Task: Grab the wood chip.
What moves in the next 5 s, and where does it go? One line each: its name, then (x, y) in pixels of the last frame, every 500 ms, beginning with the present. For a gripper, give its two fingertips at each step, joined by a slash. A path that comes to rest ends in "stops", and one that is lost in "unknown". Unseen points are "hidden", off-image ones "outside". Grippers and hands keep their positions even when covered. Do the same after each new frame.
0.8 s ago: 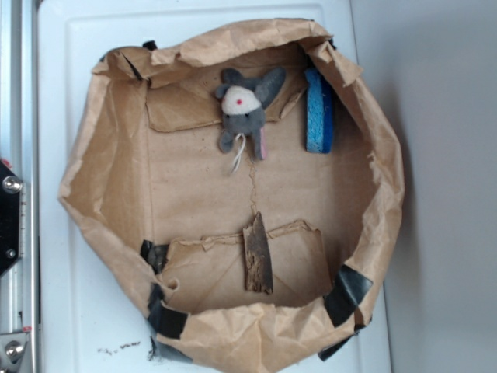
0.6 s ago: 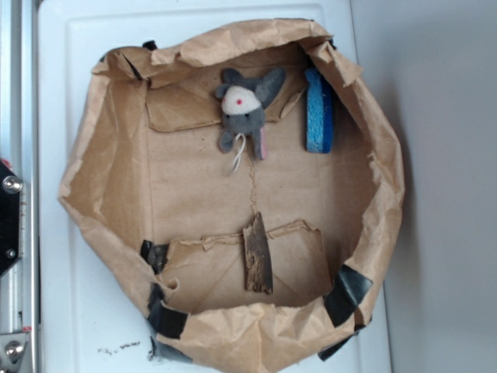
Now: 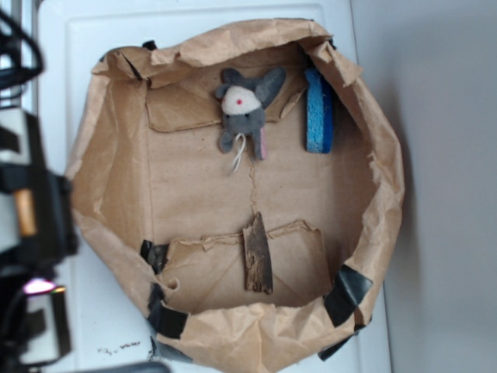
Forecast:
black robot gripper: outside outside outside (208, 241)/(317, 213) (211, 234)/(310, 217) (212, 231)/(305, 220) (211, 232)/(304, 221) (206, 235)/(299, 227) (204, 246)/(295, 239) (216, 254)/(298, 246) (237, 256)/(282, 250)

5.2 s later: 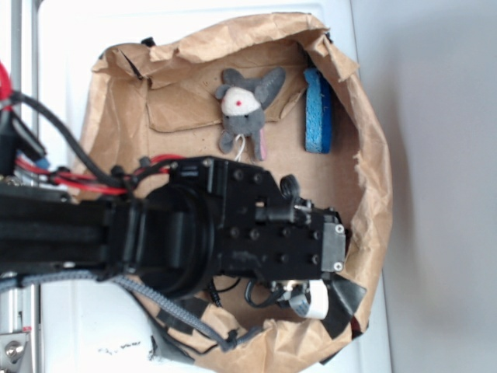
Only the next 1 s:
black robot gripper: (245, 256)/(273, 252) (265, 218)/(294, 211) (284, 180)/(314, 171)

